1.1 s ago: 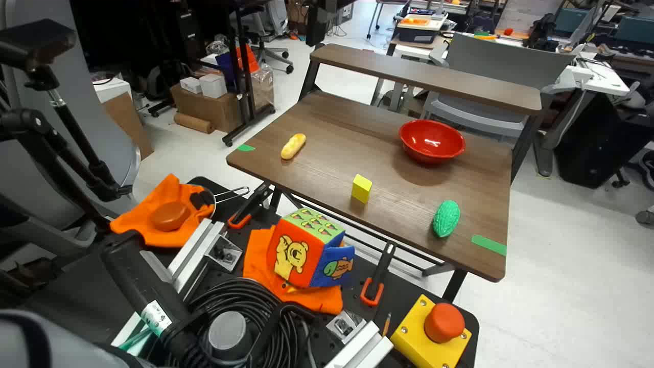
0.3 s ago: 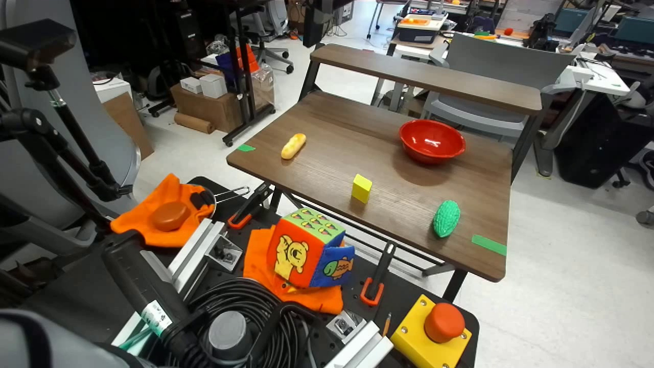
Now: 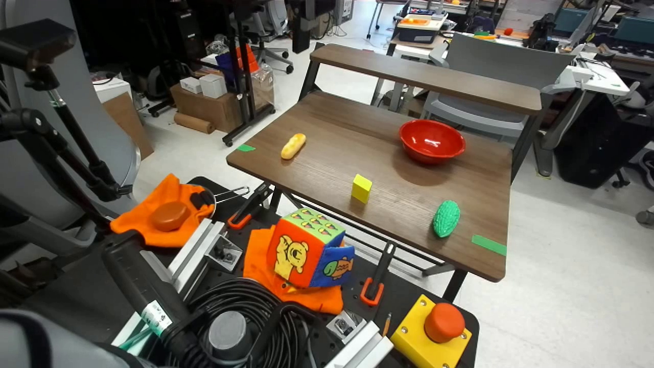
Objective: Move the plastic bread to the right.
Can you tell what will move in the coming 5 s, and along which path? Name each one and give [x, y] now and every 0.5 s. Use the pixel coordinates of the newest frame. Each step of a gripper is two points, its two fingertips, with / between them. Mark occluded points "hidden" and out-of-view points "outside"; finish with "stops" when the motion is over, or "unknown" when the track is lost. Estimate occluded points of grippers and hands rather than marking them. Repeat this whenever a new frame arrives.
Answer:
plastic bread loaf: [293, 146] [293, 146] [293, 146] [293, 146] [294, 146] [295, 146] [299, 140] [311, 117] [324, 110] [337, 122] [343, 134]
gripper: [300, 49]/[247, 21] [292, 79]/[252, 67] [318, 116]/[285, 110] [310, 133]/[283, 128] [309, 142]/[283, 140] [303, 155]/[284, 155] [301, 150]/[290, 151] [313, 117]/[302, 118] [328, 118]/[317, 119] [340, 128]/[330, 130] [347, 140]/[337, 141]

